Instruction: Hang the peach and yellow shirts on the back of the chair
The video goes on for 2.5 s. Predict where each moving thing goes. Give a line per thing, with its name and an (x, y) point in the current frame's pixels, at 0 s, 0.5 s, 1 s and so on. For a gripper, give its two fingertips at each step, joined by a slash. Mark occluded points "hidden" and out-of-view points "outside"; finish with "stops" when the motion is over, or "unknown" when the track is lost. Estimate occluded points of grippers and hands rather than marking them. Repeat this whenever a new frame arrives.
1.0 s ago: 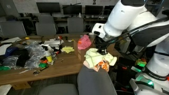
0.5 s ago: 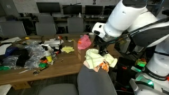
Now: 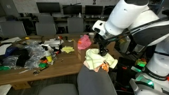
gripper: (95, 44)/(99, 54) (95, 39)/(98, 50) (95, 29)/(97, 40) (98, 14)/(96, 23) (106, 9)/(102, 15) (113, 14)/(109, 18)

